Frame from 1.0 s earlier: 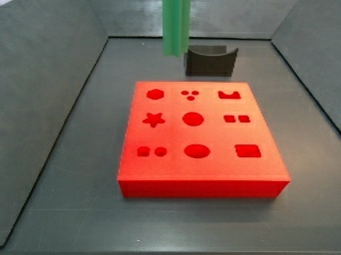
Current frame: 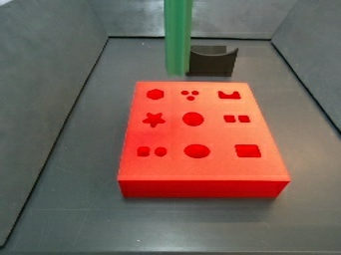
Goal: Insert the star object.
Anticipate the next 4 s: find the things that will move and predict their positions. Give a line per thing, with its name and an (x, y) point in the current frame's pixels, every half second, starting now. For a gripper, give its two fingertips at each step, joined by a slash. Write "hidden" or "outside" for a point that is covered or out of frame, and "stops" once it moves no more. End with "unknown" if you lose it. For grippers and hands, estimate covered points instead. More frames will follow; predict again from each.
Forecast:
green star peg: (178, 26) (167, 37) (156, 49) (155, 58) (156, 58) (160, 71) (154, 67) (152, 72) (150, 75)
robot gripper: outside outside (143, 36)/(169, 21) (140, 46)/(169, 35) (138, 44)/(170, 35) (142, 55)/(174, 52) (136, 51)/(168, 52) (135, 54)/(165, 57) (134, 55)/(163, 60)

